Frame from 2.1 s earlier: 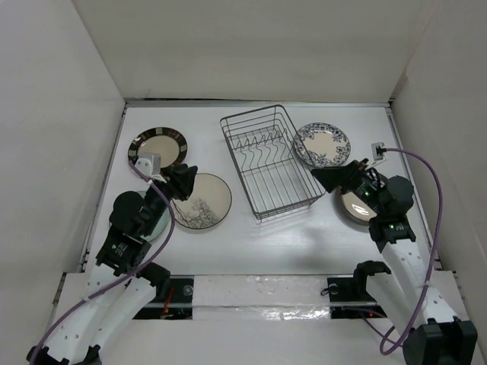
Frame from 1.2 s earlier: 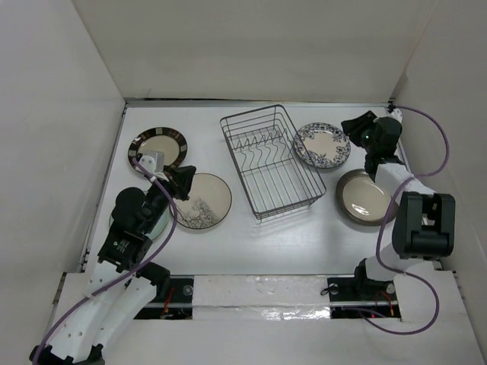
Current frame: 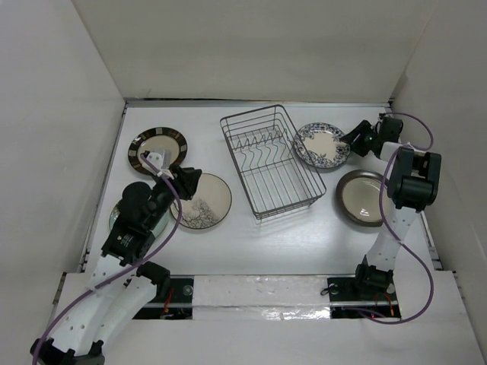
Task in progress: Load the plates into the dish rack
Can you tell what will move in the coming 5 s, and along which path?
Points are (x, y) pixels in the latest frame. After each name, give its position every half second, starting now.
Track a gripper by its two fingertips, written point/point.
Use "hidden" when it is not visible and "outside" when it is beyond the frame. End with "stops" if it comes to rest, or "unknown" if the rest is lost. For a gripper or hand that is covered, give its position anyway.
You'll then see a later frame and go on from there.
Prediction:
blue floral plate: (322, 145) (318, 144) (322, 127) (310, 95) (303, 111) (295, 119) (286, 122) (284, 132) stops
robot's left gripper: (193, 168)/(200, 169) (190, 168)/(196, 169) (191, 167)/(197, 169) (191, 167)/(197, 169) (191, 167)/(197, 169) (191, 168)/(197, 169) (192, 168)/(198, 169) (192, 168)/(198, 169) (191, 167)/(197, 168) (180, 165)/(182, 165) (161, 165)/(169, 165)
robot's right gripper: (339, 140)/(346, 146) (340, 146)/(340, 146) (364, 130)/(364, 130) (340, 91)/(340, 91) (325, 99)/(325, 99) (315, 106)/(315, 106) (303, 108)/(303, 108) (295, 119)/(298, 119) (290, 108)/(310, 106) (201, 188)/(201, 188) (186, 233)/(200, 233)

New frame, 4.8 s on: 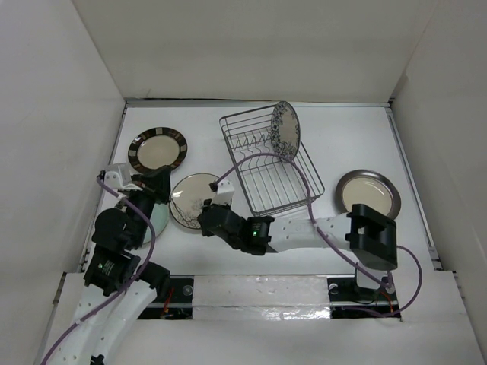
mint green flower plate: (140, 217) (140, 217) (138, 217) (138, 219) (140, 224) (143, 229) (142, 229) (141, 229) (143, 232) (153, 217) (160, 196)
robot's left gripper: (166, 165)/(169, 165) (158, 166)/(173, 165) (155, 167)/(171, 166) (155, 166)/(171, 166) (156, 167)/(172, 166) (156, 164)/(172, 164) (157, 164)/(173, 164) (159, 164)/(175, 165) (159, 164)/(175, 165) (156, 163)/(173, 163) (142, 162)/(157, 162)
robot's right gripper: (198, 217)/(198, 217) (174, 234)/(189, 234) (149, 231)/(165, 230) (144, 227)/(158, 227) (157, 231)/(170, 230) (163, 229)/(176, 226) (169, 236)/(182, 233) (164, 229)/(171, 229) (168, 228)/(168, 228) (179, 213)/(179, 213) (181, 189)/(181, 189)

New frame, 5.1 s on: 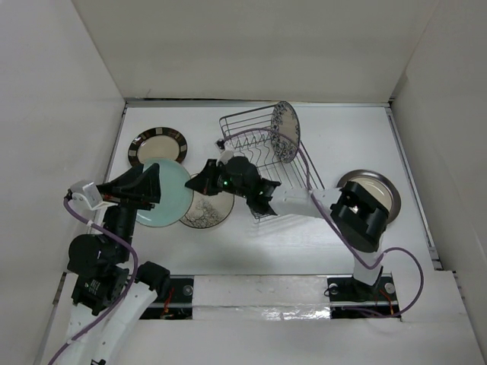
mint green flower plate: (161, 192) (249, 113) (278, 109) (282, 112) (278, 122) (276, 130) (277, 134) stops
robot's left gripper: (141, 162)/(155, 162) (146, 167)/(158, 167) (148, 166)/(161, 166) (152, 165)/(164, 166) (153, 165)/(166, 165) (154, 164)/(166, 165) (155, 164)/(167, 165) (159, 164)/(163, 165) (158, 167)/(160, 167) (165, 169)/(167, 170) (174, 179)/(176, 179)
robot's right gripper: (188, 180)/(188, 180) (270, 115)/(270, 115) (301, 106)/(301, 106) (302, 106)/(302, 106) (297, 117)/(297, 117) (291, 127)/(291, 127) (283, 130)/(296, 128) (231, 152)/(231, 152) (200, 231)/(208, 230) (196, 242)/(209, 250) (193, 230)/(202, 238)

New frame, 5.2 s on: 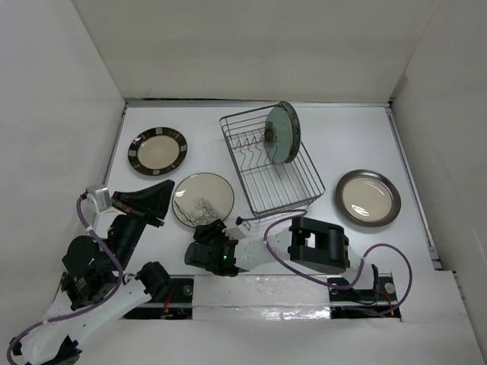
cream plate with tree pattern: (203, 200) (202, 199) (203, 214) (201, 233) (215, 207) (255, 148) (281, 106) (264, 126) (271, 122) stops
robot's left gripper: (170, 179)/(172, 180) (188, 180)/(190, 181) (193, 174)/(196, 175) (188, 174)/(191, 174) (181, 174)/(184, 174) (176, 174)/(179, 174) (180, 174)/(183, 175) (182, 174)/(186, 175) (186, 175)/(190, 175) stops
robot's right gripper: (200, 226)/(208, 233) (212, 221)/(213, 222) (218, 229)/(218, 229) (217, 255)/(217, 255) (217, 221)/(217, 221) (271, 144)/(271, 144) (296, 118)/(296, 118) (281, 132)/(281, 132) (294, 123)/(294, 123) (286, 129)/(286, 129) (287, 131)/(287, 131)

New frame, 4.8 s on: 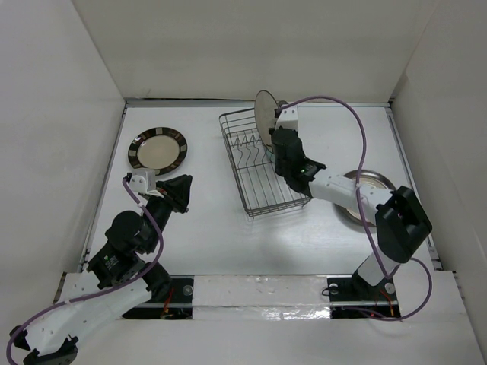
cream plate with tree pattern: (268, 122) (271, 127) (269, 135) stops
cream plate with metallic grey rim: (368, 198) (368, 198) (368, 198) (368, 198) (368, 198) (368, 198) (368, 198) (368, 198) (367, 192) (367, 178) (344, 141)
robot's left gripper: (186, 175)/(190, 175) (187, 175)/(191, 175) (187, 175)/(191, 176) (188, 175)/(192, 176) (193, 177)/(195, 177) (197, 178)/(202, 179) (193, 179)/(198, 180) (193, 179)/(199, 180) (194, 178)/(199, 180) (193, 178)/(198, 179) (196, 177)/(202, 179)
robot's right gripper: (285, 130)/(285, 130) (290, 135)/(290, 135) (278, 143)/(278, 143) (273, 136)/(288, 137) (357, 170)/(357, 170) (394, 205)/(396, 228) (409, 220)/(409, 241) (391, 203)/(397, 224) (388, 204)/(391, 212) (388, 198)/(388, 198) (395, 149)/(395, 149)

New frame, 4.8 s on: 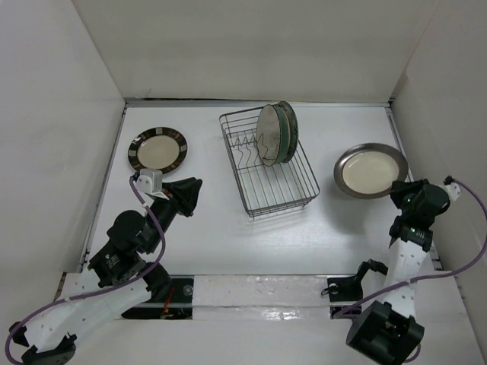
cream plate with metallic grey rim: (371, 170) (305, 98) (263, 101) (259, 109) (254, 121) (255, 134) stops
robot's left gripper: (195, 178)/(201, 179) (196, 177)/(202, 178) (197, 177)/(199, 178) (194, 177)/(200, 179) (193, 177)/(200, 179) (193, 177)/(200, 179) (197, 178)/(203, 179) (198, 168)/(201, 168) (151, 167)/(161, 154) (141, 188)/(147, 172) (146, 177)/(149, 163)
robot's right gripper: (394, 180)/(394, 180) (338, 95)/(338, 95) (282, 84)/(282, 84) (272, 93)/(272, 93) (266, 100)/(266, 100) (261, 115)/(261, 115) (261, 123)/(270, 120) (264, 116)/(275, 114) (293, 149)/(298, 148) (294, 152)/(301, 151) (293, 154)/(299, 152)

